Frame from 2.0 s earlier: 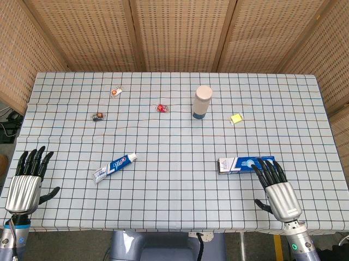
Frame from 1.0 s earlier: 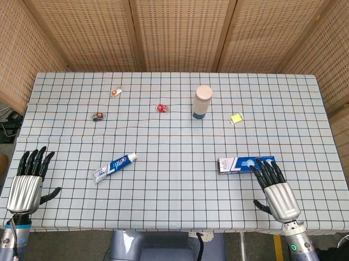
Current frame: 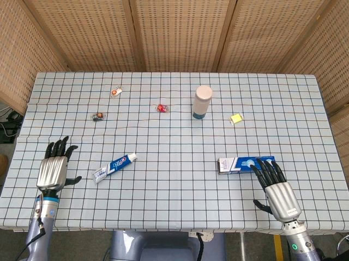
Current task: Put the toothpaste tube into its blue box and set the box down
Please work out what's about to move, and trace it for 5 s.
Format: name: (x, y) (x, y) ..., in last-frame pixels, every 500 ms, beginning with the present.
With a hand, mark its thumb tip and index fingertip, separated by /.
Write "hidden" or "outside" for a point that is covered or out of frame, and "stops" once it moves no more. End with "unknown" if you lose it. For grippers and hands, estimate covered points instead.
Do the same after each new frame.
blue and white toothpaste tube: (115, 167) (115, 167) (115, 167) (115, 167) (115, 166) (115, 161) (111, 151) (108, 145) (107, 143) (109, 141) (111, 140)
left robot hand: (81, 177)/(77, 147) (99, 175)/(98, 152) (105, 176)/(104, 155) (107, 178)/(105, 158) (108, 178)/(106, 160) (105, 171)/(105, 158) (99, 160)/(100, 147) (95, 154)/(98, 140) (95, 151)/(98, 137) (98, 148)/(101, 135) (101, 148)/(103, 134)
right robot hand: (254, 201)/(251, 165) (254, 200)/(251, 164) (253, 200)/(250, 165) (252, 201)/(249, 165) (251, 201)/(249, 165) (250, 201)/(248, 165) (247, 201)/(245, 166) (241, 195)/(237, 165) (241, 183)/(237, 156) (247, 175)/(244, 149) (248, 174)/(248, 153)

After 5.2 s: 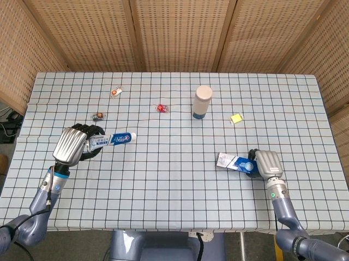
blue and white toothpaste tube: (111, 140) (121, 135) (135, 131) (146, 129) (153, 129) (159, 130) (169, 130) (174, 129) (177, 129) (181, 125) (183, 121)
blue toothpaste box: (244, 165) (230, 160) (219, 152) (216, 146) (216, 146) (216, 148) stops
left robot hand: (101, 147)/(104, 134) (109, 143)/(112, 128) (123, 138)/(126, 122) (136, 137)/(140, 120) (144, 138)/(148, 121) (150, 139)/(155, 121) (159, 138)/(164, 121) (164, 137)/(169, 120) (168, 136)/(171, 119) (171, 132)/(173, 115) (174, 126)/(174, 110)
right robot hand: (247, 173)/(249, 156) (232, 169)/(235, 151) (219, 162)/(224, 144) (217, 156)/(222, 139) (217, 156)/(222, 138) (217, 158)/(222, 140) (215, 159)/(220, 140) stops

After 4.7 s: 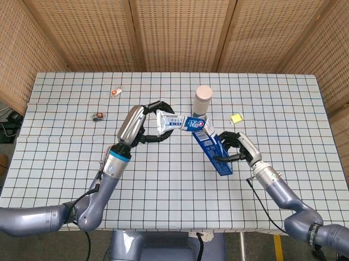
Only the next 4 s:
blue and white toothpaste tube: (182, 123) (184, 119) (190, 118) (198, 121) (203, 131) hidden hidden hidden hidden
blue toothpaste box: (213, 147) (213, 148) (213, 150) (213, 151) (216, 150) (222, 150) (239, 158) (253, 170) (257, 173)
left robot hand: (172, 130)/(174, 114) (175, 123)/(174, 107) (184, 120)/(182, 104) (193, 123)/(191, 102) (191, 133)/(196, 100) (166, 138)/(170, 101) (132, 155)/(135, 123) (108, 166)/(109, 136) (84, 177)/(83, 147)
right robot hand: (214, 158)/(219, 139) (214, 159)/(219, 139) (214, 161)/(218, 140) (215, 162)/(218, 141) (217, 162)/(221, 141) (223, 162)/(227, 141) (240, 167)/(244, 149) (255, 179)/(256, 161) (266, 183)/(268, 151)

